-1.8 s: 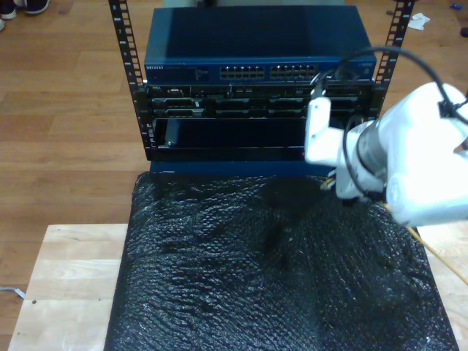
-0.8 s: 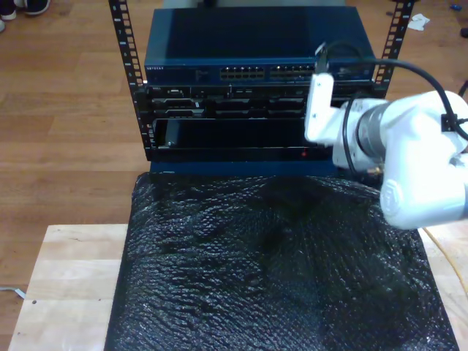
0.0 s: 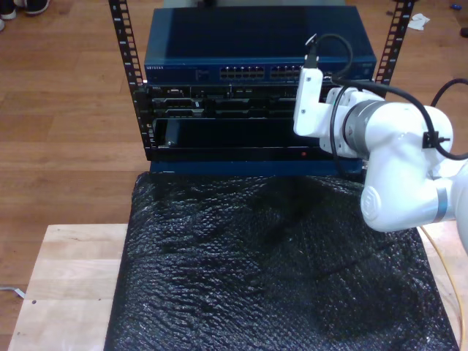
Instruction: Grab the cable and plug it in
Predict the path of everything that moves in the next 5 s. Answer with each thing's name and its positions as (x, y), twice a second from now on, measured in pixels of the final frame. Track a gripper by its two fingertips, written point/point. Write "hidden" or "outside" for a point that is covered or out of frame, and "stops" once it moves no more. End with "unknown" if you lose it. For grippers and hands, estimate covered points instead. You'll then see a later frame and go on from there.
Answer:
yellow ethernet cable: (418, 222) (416, 218) (409, 211) (402, 202) (401, 200) (402, 198) (404, 195) (400, 193) (395, 193) stops
robot's right gripper: (325, 118)/(325, 113) (312, 118)/(312, 113) (303, 99)/(303, 94) (298, 66)/(298, 61) (304, 69)/(305, 64) (314, 79)/(315, 75) (327, 78)/(328, 73) (324, 80)/(325, 76) (318, 81)/(319, 77) stops

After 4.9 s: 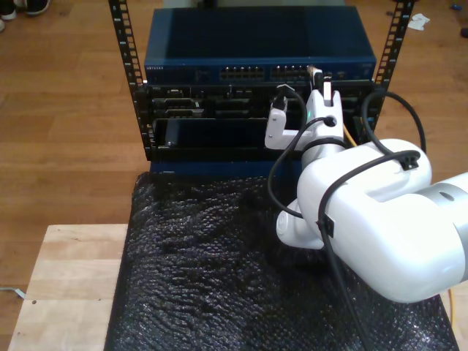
robot's right gripper: (318, 81)/(319, 77) (321, 83)/(322, 79) (320, 84)/(321, 80) (320, 84)/(321, 80) (309, 85)/(310, 81) (308, 84)/(309, 80) (313, 83)/(314, 79) (314, 82)/(315, 78) (316, 83)/(317, 79) (317, 86)/(318, 82) (314, 91)/(315, 87)

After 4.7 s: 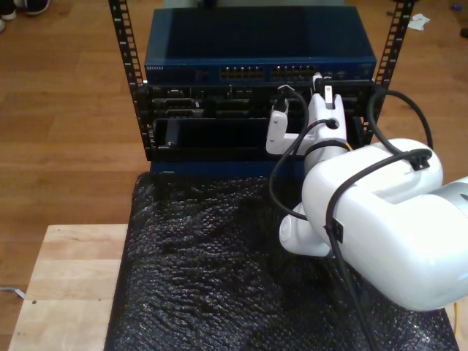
robot's right gripper: (319, 87)/(320, 83) (316, 87)/(317, 83) (317, 85)/(318, 81) (317, 84)/(318, 80) (320, 82)/(321, 78) (316, 81)/(317, 77) (318, 79)/(319, 75) (320, 81)/(321, 77) (317, 82)/(318, 77) (315, 81)/(316, 77) (311, 83)/(312, 79)

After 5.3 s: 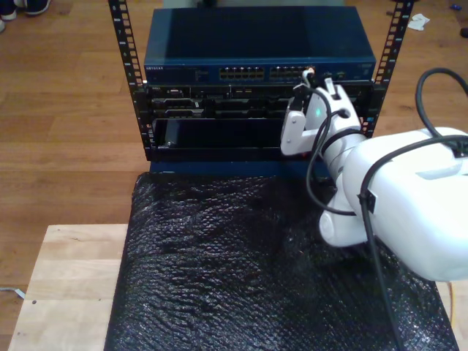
robot's right gripper: (306, 90)/(307, 86) (303, 101)/(306, 81) (326, 119)/(328, 84) (395, 142)/(387, 102) outside outside outside outside outside outside outside

